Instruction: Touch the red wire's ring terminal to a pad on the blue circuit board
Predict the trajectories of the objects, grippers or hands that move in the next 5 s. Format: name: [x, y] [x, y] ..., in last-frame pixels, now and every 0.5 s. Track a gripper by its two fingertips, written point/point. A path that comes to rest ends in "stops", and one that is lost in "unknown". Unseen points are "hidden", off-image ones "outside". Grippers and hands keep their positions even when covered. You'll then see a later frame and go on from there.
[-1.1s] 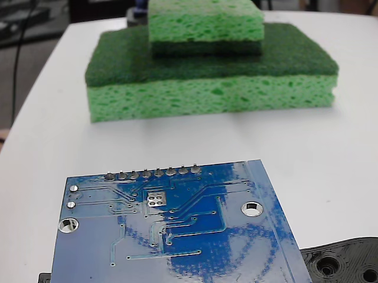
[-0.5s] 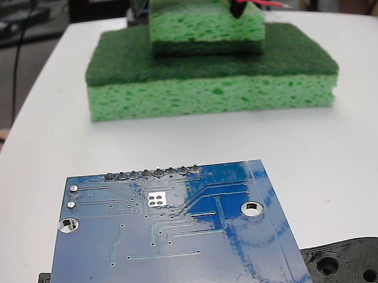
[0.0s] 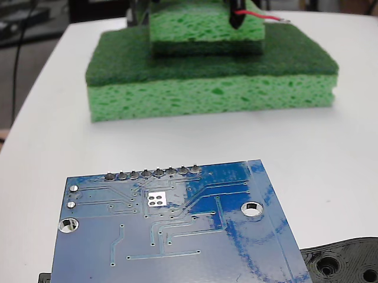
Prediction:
red wire with ring terminal: [262, 16] hidden hidden [112, 94] [139, 165] [158, 115] [176, 64] [195, 14] hidden hidden [278, 14]
black robot gripper: [139, 25]/[236, 28] outside outside [0, 64]/[105, 67] [2, 125]/[126, 116] [26, 83]/[139, 82] [50, 42]/[152, 47] [74, 0]/[165, 13] outside [169, 17]/[268, 15] [148, 28]/[249, 27]

